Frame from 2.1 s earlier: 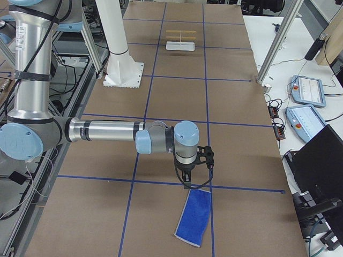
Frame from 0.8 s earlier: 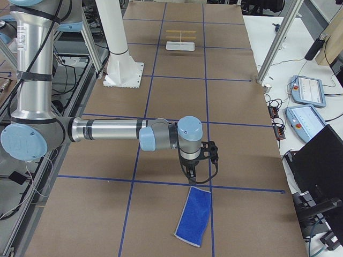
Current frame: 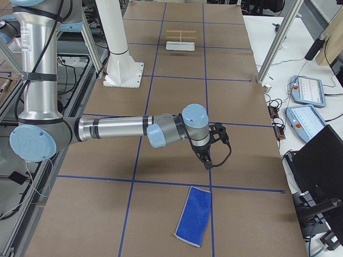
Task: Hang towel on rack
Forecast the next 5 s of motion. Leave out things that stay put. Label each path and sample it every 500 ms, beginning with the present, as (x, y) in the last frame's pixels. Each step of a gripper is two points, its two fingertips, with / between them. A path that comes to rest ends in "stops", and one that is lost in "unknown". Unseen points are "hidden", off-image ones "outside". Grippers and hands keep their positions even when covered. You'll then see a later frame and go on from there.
blue towel: (194, 217) (194, 217) (194, 217) (194, 217) (194, 217) (194, 218) (194, 218) (196, 216) (205, 203) (213, 187) (214, 154)
robot's right gripper: (200, 150)/(208, 167) (202, 158)/(211, 174) (212, 177)/(221, 191) (209, 183)/(218, 196) (205, 187)/(214, 199) (204, 193)/(211, 203) (207, 196)/(210, 200) (210, 196)/(210, 196) (216, 188)/(216, 189) (223, 167)/(223, 167) (221, 127)/(222, 128)

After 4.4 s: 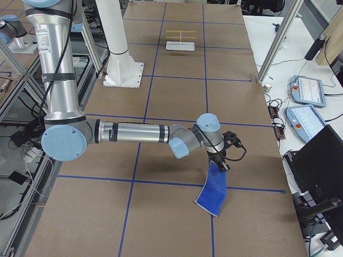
blue towel: (213, 191) (214, 157) (214, 124) (214, 94) (209, 79) (203, 70) (199, 69) (196, 67) stops
robot's left gripper: outside outside outside (208, 8)/(202, 10) (205, 22)/(198, 22) (201, 40)/(193, 41) (200, 44)/(191, 44) (198, 47)/(189, 48) (198, 48)/(189, 49) (196, 49)/(190, 50) (194, 50)/(193, 50)
robot's right gripper: (222, 170)/(222, 171) (222, 131)/(222, 131) (221, 100)/(221, 100) (217, 80)/(218, 80) (212, 65)/(213, 65) (206, 55)/(206, 55) (200, 53)/(200, 54) (197, 53)/(197, 53) stops

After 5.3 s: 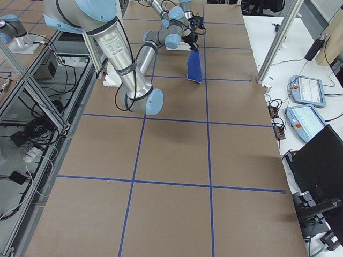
blue towel: (195, 66) (194, 64) (194, 63) (193, 56) (192, 46) (191, 42) (190, 39) stops
robot's left gripper: (194, 50)/(193, 50) (193, 50)/(193, 50) (193, 48)/(193, 48) (190, 43)/(190, 43) (191, 33)/(191, 33) (190, 23)/(190, 23) (188, 21)/(188, 21) (188, 20)/(189, 20) (192, 13)/(192, 13) outside/(196, 2) outside
robot's right gripper: (196, 51)/(196, 51) (195, 46)/(198, 50) (201, 47)/(207, 57) (212, 68)/(218, 79) (221, 89)/(227, 100) (223, 113)/(231, 125) (219, 133)/(228, 146) (218, 137)/(226, 150) (214, 145)/(221, 160) (208, 155)/(215, 171) (199, 166)/(204, 183)

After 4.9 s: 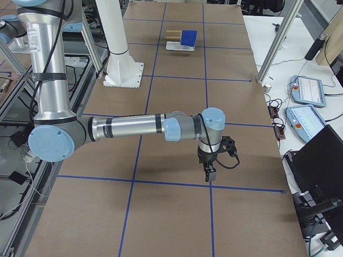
robot's right gripper: (202, 163)/(208, 180) (192, 168)/(196, 185) (191, 164)/(195, 182) (191, 164)/(195, 182) (191, 164)/(195, 182) (191, 164)/(195, 181) (191, 163)/(195, 180) (192, 162)/(196, 180) stops

